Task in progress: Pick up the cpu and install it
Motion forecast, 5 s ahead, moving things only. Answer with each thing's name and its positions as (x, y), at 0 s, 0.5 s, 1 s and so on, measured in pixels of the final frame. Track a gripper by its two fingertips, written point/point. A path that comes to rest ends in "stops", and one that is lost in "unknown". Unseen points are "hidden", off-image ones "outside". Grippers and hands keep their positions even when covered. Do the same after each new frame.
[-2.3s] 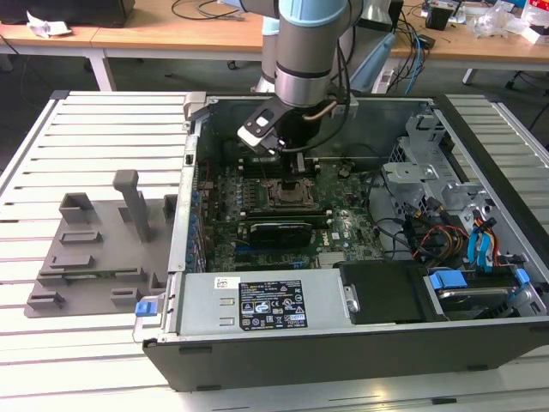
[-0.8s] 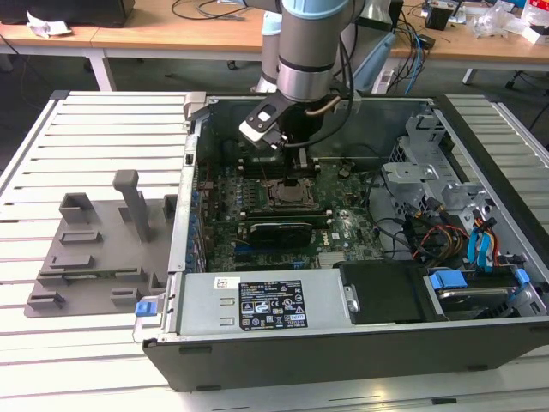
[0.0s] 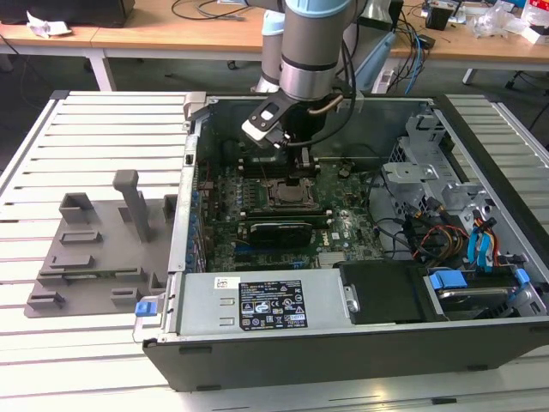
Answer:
gripper: (292, 185)/(291, 185) (293, 184)/(293, 183) (294, 181)/(294, 181) (295, 179)/(295, 179) (295, 176)/(295, 176) stops

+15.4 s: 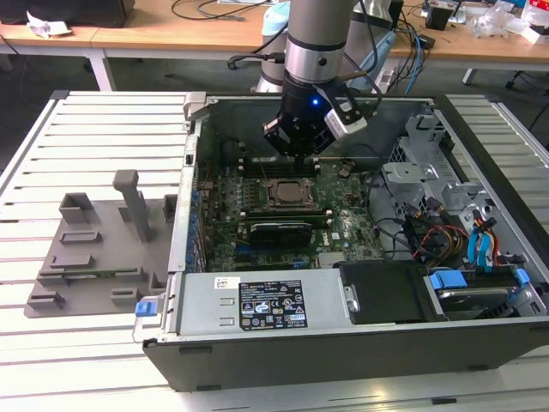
gripper: (296, 172)/(296, 172) (295, 172)/(294, 172) (290, 172)/(290, 172) (283, 173)/(283, 173) (278, 173)/(278, 173) (272, 173)/(272, 173) (266, 173)/(266, 173) (261, 173)/(260, 173) (253, 171)/(253, 171) (253, 166)/(253, 166) (250, 161)/(250, 161)

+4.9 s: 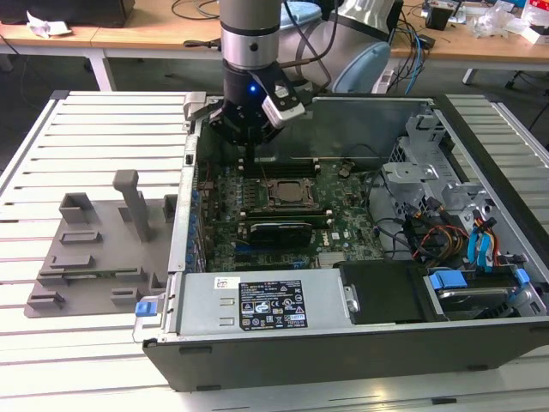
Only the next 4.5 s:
metal CPU socket lever: (262, 168) (265, 168) (267, 167) (269, 166) (271, 166) (274, 166) (277, 168) (280, 169) (283, 170) (285, 171)
gripper: (250, 162)/(250, 162) (250, 160)/(250, 160) (255, 160)/(255, 160) (259, 160)/(258, 160) (264, 160)/(264, 160) (270, 160)/(269, 160) (273, 160)/(273, 160) (274, 161)/(274, 161) (274, 161)/(274, 161) (280, 161)/(279, 161)

